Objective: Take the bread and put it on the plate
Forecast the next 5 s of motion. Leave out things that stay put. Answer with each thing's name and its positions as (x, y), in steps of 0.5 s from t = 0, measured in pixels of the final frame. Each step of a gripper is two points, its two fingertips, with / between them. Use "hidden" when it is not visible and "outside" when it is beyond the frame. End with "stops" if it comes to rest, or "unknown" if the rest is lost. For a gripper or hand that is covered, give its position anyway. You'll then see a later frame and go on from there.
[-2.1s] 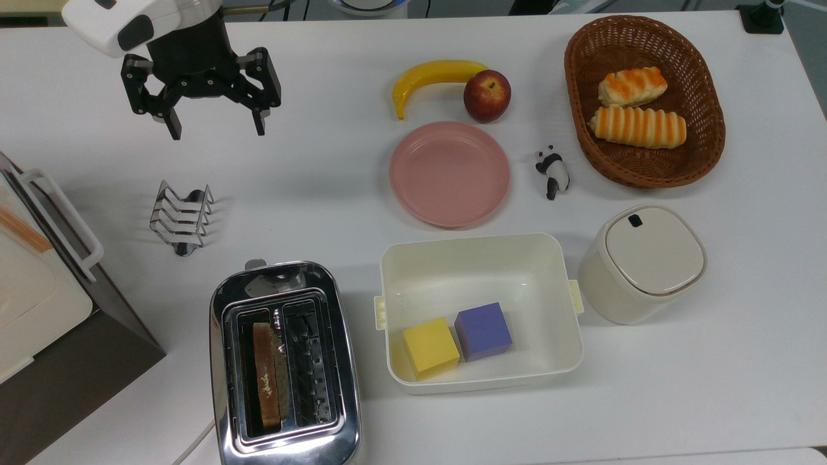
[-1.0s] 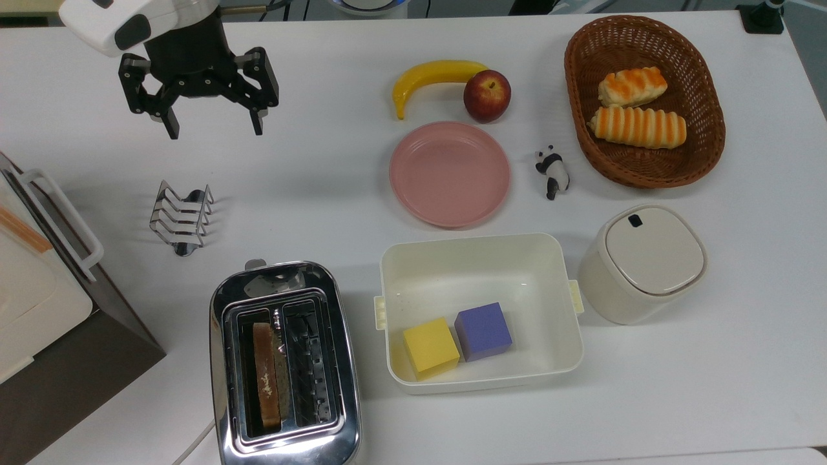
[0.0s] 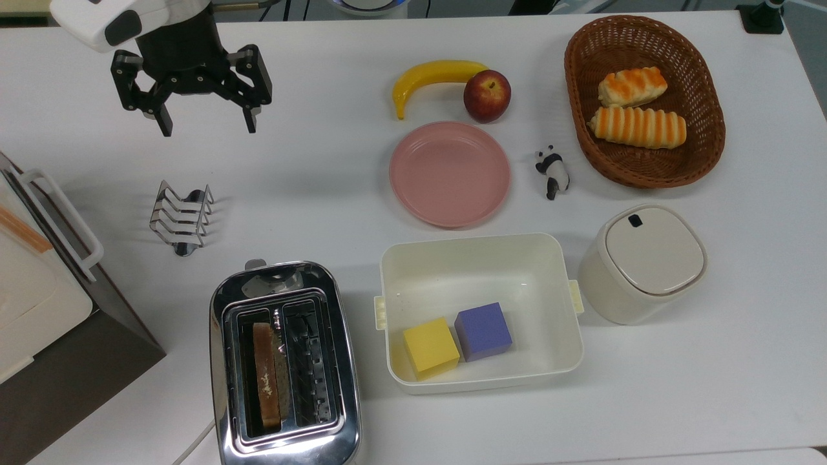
gripper: (173, 131)/(249, 128) (173, 131)/(249, 128) (173, 131)/(249, 128) (173, 131)/(250, 128) (175, 143)/(252, 142) (165, 177)/(244, 179) (174, 226)/(257, 227) (197, 279)/(276, 280) (221, 312)/(298, 313) (257, 330)/(290, 330) (261, 331)/(267, 331)

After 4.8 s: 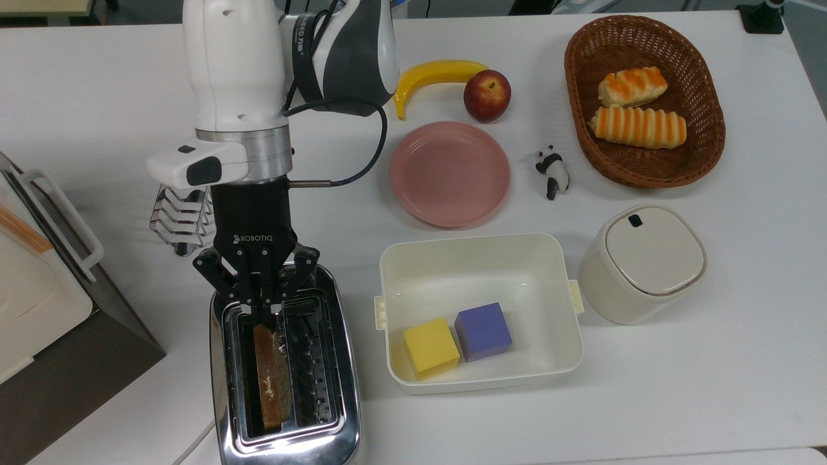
slice of brown bread: (271, 375) (253, 375) (202, 340) (263, 214) (353, 170) (419, 164) (453, 153) (479, 144) (481, 169) (501, 183) (501, 183)
gripper: (262, 331)/(269, 331) (248, 328)/(255, 328) (195, 279)/(201, 279) (245, 153)/(251, 152) (340, 124)/(345, 123) (412, 134)/(416, 133) (449, 126)/(453, 124) (475, 116)/(481, 113) (443, 132)/(463, 123) (391, 142)/(428, 128) (378, 143)/(435, 122)

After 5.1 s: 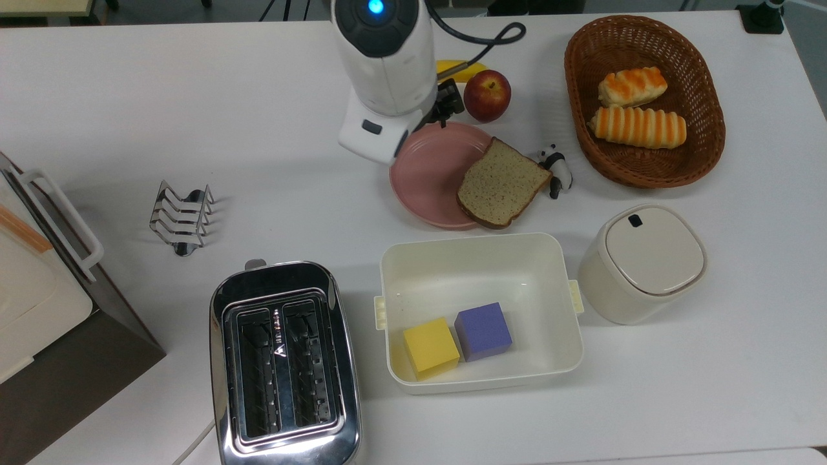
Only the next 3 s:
gripper: (381, 144)/(439, 123) (419, 176)/(473, 155) (438, 192)/(489, 172) (445, 192)/(484, 178) (464, 186)/(465, 186) (442, 185)/(465, 177) (407, 165)/(455, 150)

